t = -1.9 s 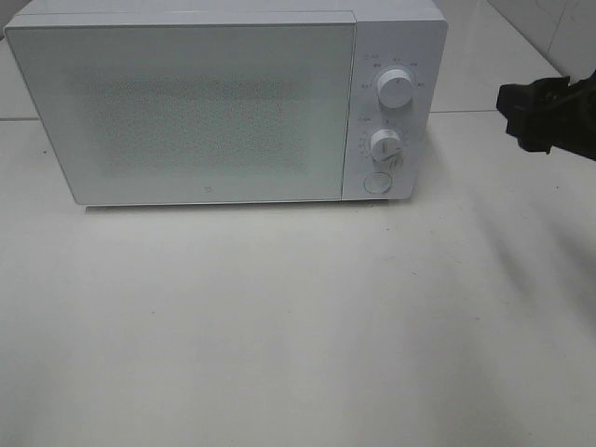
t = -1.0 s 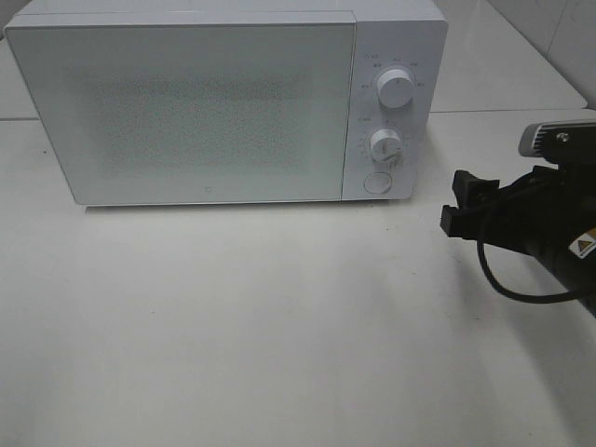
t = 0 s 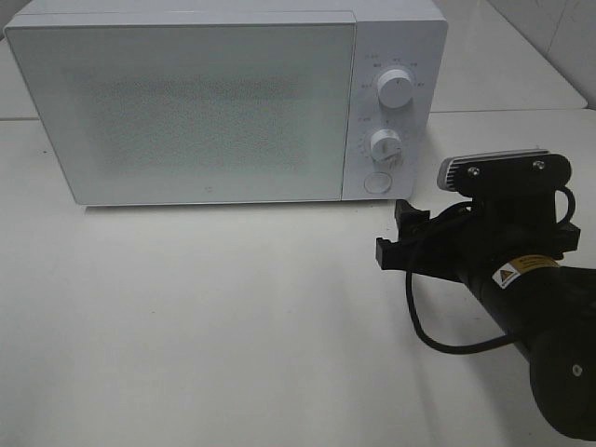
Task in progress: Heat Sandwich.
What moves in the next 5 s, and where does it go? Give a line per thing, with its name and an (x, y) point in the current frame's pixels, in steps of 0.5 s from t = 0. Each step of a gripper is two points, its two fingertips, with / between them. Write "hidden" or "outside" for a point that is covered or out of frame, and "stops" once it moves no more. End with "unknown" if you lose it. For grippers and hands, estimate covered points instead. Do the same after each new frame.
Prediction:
white microwave door: (191, 112) (191, 112) (191, 112) (191, 112) (191, 112) (191, 112) (191, 112) (191, 112) (191, 112) (177, 142) (146, 177)
right gripper: (396, 204)/(403, 201) (404, 188)/(411, 188) (419, 191)/(422, 195) (424, 206)/(424, 212) (406, 222)/(407, 228) (374, 212)/(375, 218) (374, 186)/(374, 192) (376, 180)/(376, 186) (375, 178)/(375, 184) stops

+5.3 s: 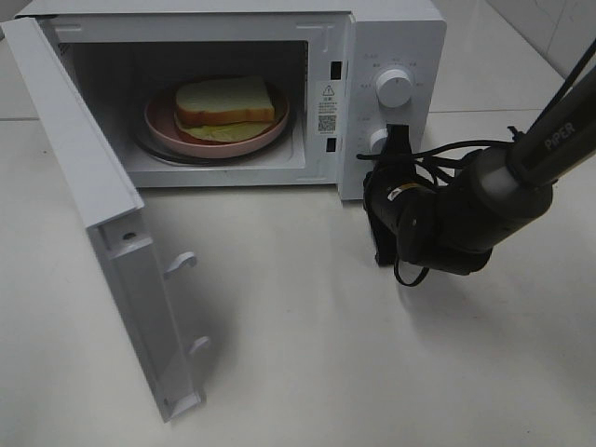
white microwave door: (104, 203) (88, 211) (82, 214) stops
right gripper: (372, 176)/(372, 182) (369, 175)/(369, 180) (367, 189)/(368, 195) (362, 208)/(365, 213) (364, 235)/(367, 241) (380, 273)/(384, 279) (394, 284)/(396, 292) (418, 267)/(420, 290) (429, 250)/(433, 298) (415, 225)/(420, 286) (353, 184)/(358, 244)

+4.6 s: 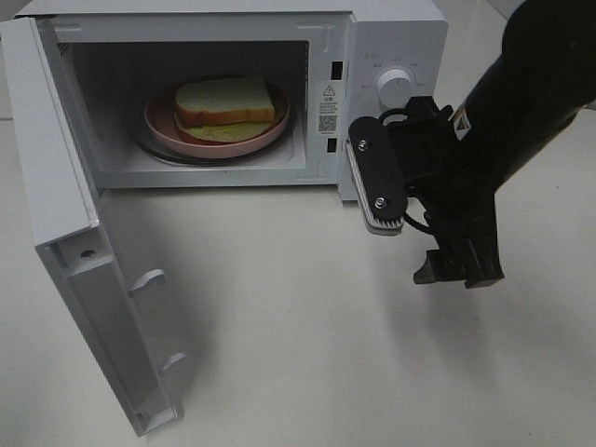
pink plate: (217, 119) (217, 119) (217, 119) (217, 119) (217, 119) (219, 119) (228, 118) (229, 129) (224, 138) (219, 137) (219, 146)
sandwich: (225, 109) (225, 109) (225, 109) (225, 109) (225, 109) (228, 110) (236, 110) (237, 120) (234, 130) (230, 128) (231, 137)
right gripper: (411, 218)/(415, 279) (338, 175)/(344, 235) (281, 144)/(286, 201) (250, 134)/(253, 191) (240, 132)/(243, 188) (241, 138)/(244, 175) (245, 144)/(246, 160) (246, 159)/(247, 170) (247, 169)/(248, 181) (249, 169)/(251, 181) (261, 181)/(263, 194)

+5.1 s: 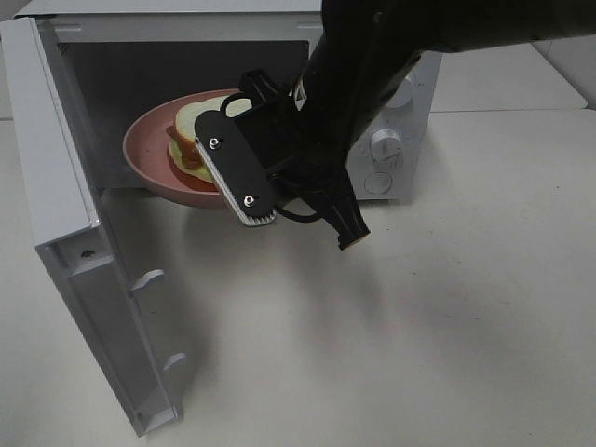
pink plate: (220, 149) (262, 157) (353, 176) (445, 195) (539, 180) (584, 175) (594, 172) (594, 187) (594, 196) hidden hidden
sandwich: (232, 140) (273, 148) (365, 166) (457, 184) (552, 168) (590, 165) hidden hidden (594, 182) hidden hidden
right gripper: (264, 184)/(265, 197) (321, 194)/(322, 208) (429, 215)/(430, 231) (537, 236)/(537, 253) (590, 234)/(590, 250) (594, 225)/(594, 239) (593, 212)/(593, 225) (585, 223)/(581, 236) (586, 234)/(581, 246) (593, 249)/(588, 261) (585, 271)/(579, 281)

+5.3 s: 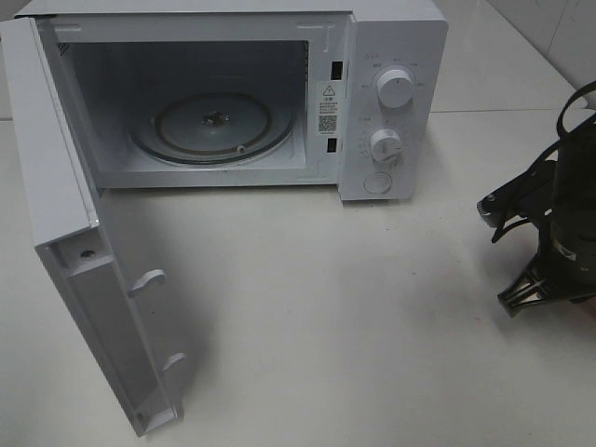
right gripper: (579, 284)/(573, 294) (576, 290)/(567, 300) (575, 282)/(550, 304) (573, 275)/(533, 307) (571, 250)/(524, 281) (584, 232)/(544, 259) (592, 223)/(559, 247) outside outside outside outside

